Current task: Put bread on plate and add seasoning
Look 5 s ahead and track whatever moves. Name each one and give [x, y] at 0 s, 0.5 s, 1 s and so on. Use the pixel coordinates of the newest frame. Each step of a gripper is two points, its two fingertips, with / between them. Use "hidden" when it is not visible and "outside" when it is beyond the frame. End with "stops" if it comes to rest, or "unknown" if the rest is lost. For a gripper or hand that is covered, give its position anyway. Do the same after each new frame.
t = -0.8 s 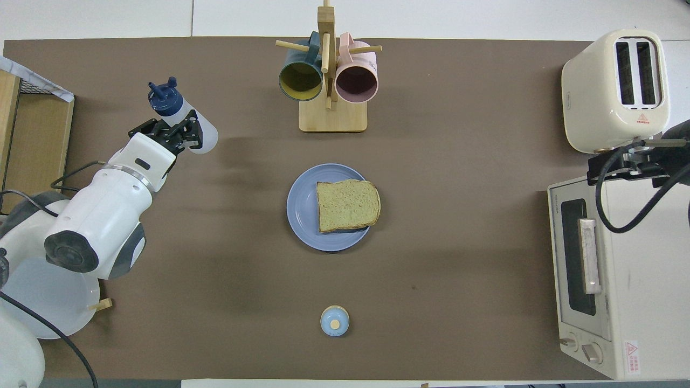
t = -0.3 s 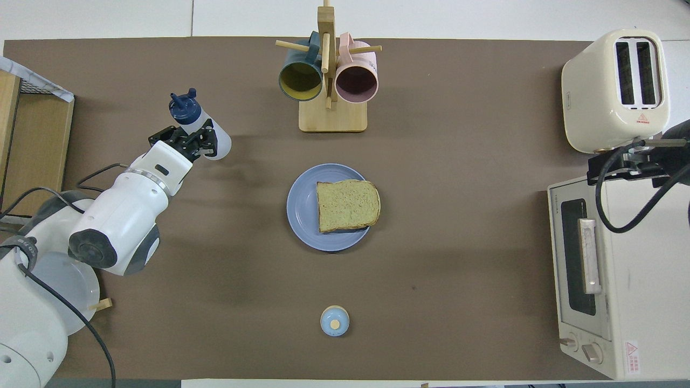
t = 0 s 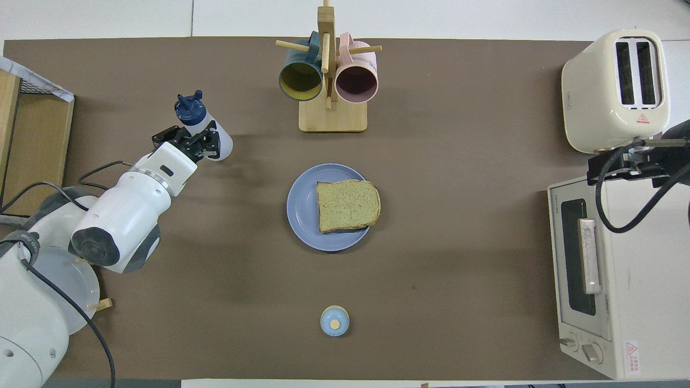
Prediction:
white seasoning bottle with blue cap: [205, 128] [206, 130] [206, 130] [205, 136] [205, 140] stops
robot's left gripper: [211, 122]/[198, 120] [212, 125]/[199, 123] [213, 126]/[199, 123] [216, 134]/[197, 130] [219, 140]/[186, 134] [213, 139]/[175, 133] [209, 139]/[171, 133] [218, 146]/[181, 139] [219, 157]/[181, 150] [210, 166]/[170, 158] [199, 170]/[156, 162]

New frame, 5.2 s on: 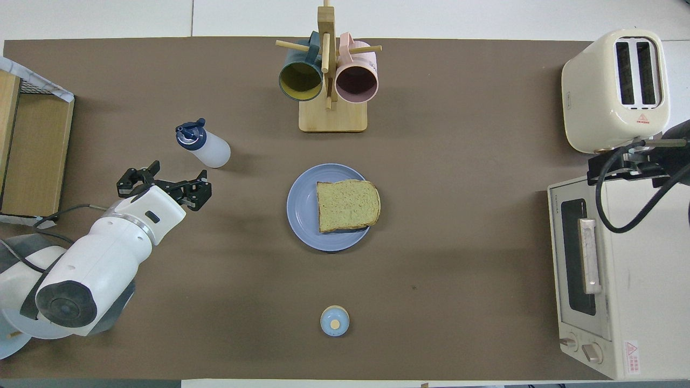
robot's left gripper: [201, 172]/[157, 164] [226, 176]/[181, 167] [241, 162]/[192, 156] [231, 120]/[177, 122] [176, 89]/[122, 96] [129, 100]/[73, 103] [103, 142]/[46, 140] [69, 197]/[8, 195] [44, 237]/outside [54, 216]/outside [67, 157]/[8, 158]
robot's right gripper: [653, 179]/[592, 178] [653, 179]/[592, 178] [642, 182]/[581, 182] [555, 181]/[506, 181] [619, 186]/[559, 190] [657, 190]/[596, 189] [655, 184]/[596, 187] [667, 176]/[607, 181] stops

